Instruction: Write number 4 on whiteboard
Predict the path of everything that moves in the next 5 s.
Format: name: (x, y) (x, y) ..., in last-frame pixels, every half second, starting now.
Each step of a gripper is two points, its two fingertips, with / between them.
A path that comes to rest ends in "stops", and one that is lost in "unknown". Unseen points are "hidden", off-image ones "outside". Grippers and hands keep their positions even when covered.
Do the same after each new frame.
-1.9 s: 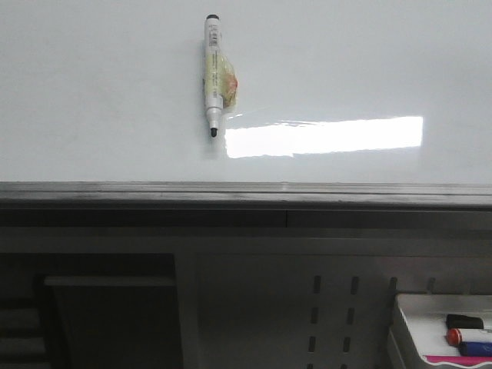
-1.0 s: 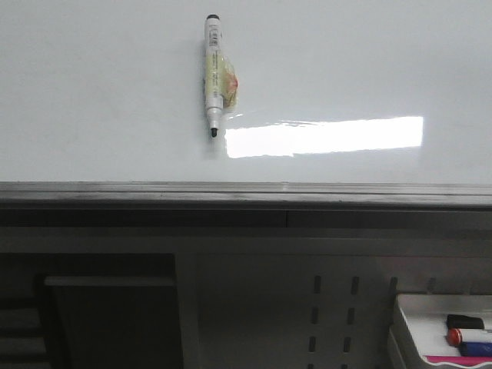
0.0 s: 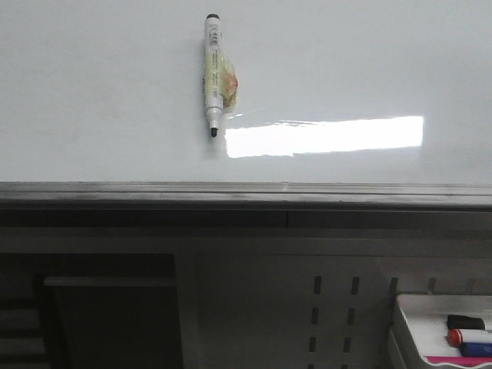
white marker with taped red magnet: (215, 75) (215, 75) (216, 75) (218, 75) (220, 75) (200, 75) (166, 74) (159, 68) (261, 75) (309, 28) (312, 42)
left gripper: outside outside (190, 92)/(147, 97) (181, 119)/(154, 101) (173, 146)/(160, 106) (149, 160)/(143, 105) (114, 165)/(111, 99) (114, 155)/(109, 89) outside outside outside
right gripper: outside outside outside outside outside outside (127, 123)/(148, 96) (139, 118)/(156, 90) (242, 108)/(258, 87) (298, 45)/(312, 33) (301, 56)/(316, 47)

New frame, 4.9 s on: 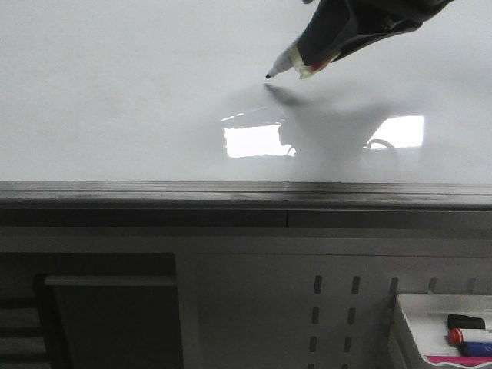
white marker with taped red magnet: (313, 42) (309, 41) (285, 61) (324, 83) (466, 58) (344, 1) (350, 41) (336, 39) (290, 41) (145, 52) (109, 66)
right gripper: (302, 56)/(317, 48) (296, 56)/(312, 47) (272, 78)/(289, 69) (312, 100)/(332, 91) (457, 72)/(477, 63) (344, 6)/(361, 2) (338, 53)/(358, 48) (326, 53)/(347, 44) (284, 62)/(306, 46) (146, 106)/(165, 65) (115, 125)/(136, 78)

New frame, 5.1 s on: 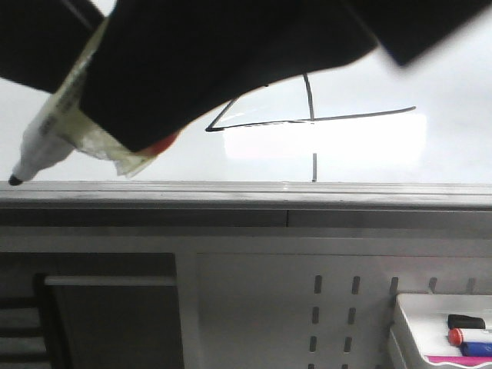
white marker with taped red magnet: (101, 69) (105, 69) (89, 32) (89, 34) (92, 33) (108, 36) (137, 50) (160, 57) (162, 60) (164, 65) (162, 71)
left gripper: (65, 81)/(108, 35) (25, 129)/(78, 81) (75, 129)/(69, 48) (76, 136)/(65, 49) (78, 139)/(63, 51) (97, 130)/(81, 60) (141, 110)/(126, 79) (173, 96)/(154, 86) (176, 95)/(154, 87) (182, 94)/(149, 92) (196, 87)/(141, 97)
right gripper: (109, 129)/(131, 81) (115, 132)/(135, 83) (92, 91)/(117, 52) (91, 93)/(116, 53) (117, 59)/(140, 32) (158, 6)/(177, 0) outside outside outside outside outside

